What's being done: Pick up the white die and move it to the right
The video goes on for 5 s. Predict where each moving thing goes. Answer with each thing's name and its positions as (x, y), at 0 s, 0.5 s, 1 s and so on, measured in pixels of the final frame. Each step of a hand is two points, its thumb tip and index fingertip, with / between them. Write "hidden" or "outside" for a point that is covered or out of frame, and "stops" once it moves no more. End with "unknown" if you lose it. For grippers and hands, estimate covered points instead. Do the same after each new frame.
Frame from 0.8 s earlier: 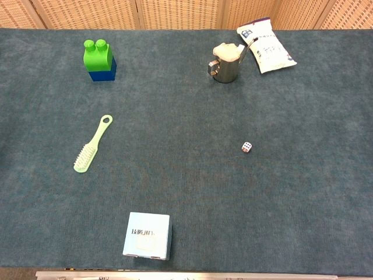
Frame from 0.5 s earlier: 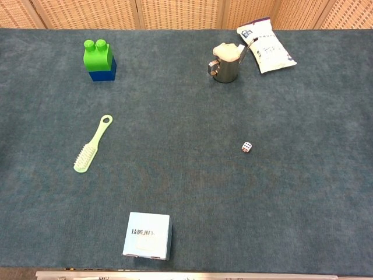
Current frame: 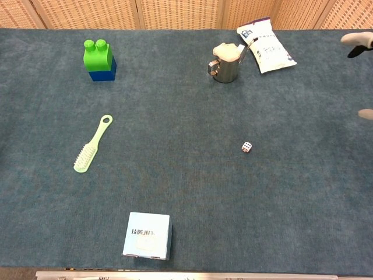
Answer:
white die: (247, 147) (247, 147) (247, 147) (247, 147) (247, 147) (247, 147) (247, 147) (247, 147) (251, 148) (261, 148) (264, 148)
silver robot hand: (360, 113)/(342, 40) (297, 93)/(262, 57) (265, 79)/(235, 75) (259, 100)/(237, 101) (257, 115)/(237, 117) (254, 129)/(237, 133) (252, 135)/(236, 141) (254, 139)/(238, 146) (258, 139)/(246, 148) (269, 138)/(258, 148) (272, 138)/(261, 148)

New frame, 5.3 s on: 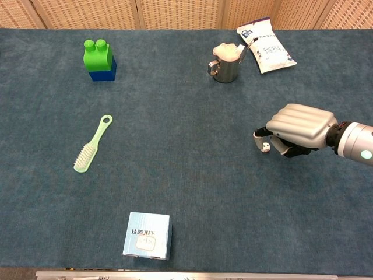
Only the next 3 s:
white die: (265, 148) (265, 148) (267, 148) (272, 149) (277, 149) (280, 150) (280, 150)
silver robot hand: (273, 138)/(261, 148) (267, 138)/(257, 147) (271, 137)/(261, 147) (278, 138)/(268, 148) (287, 137)/(276, 147) (298, 130)/(285, 138) outside

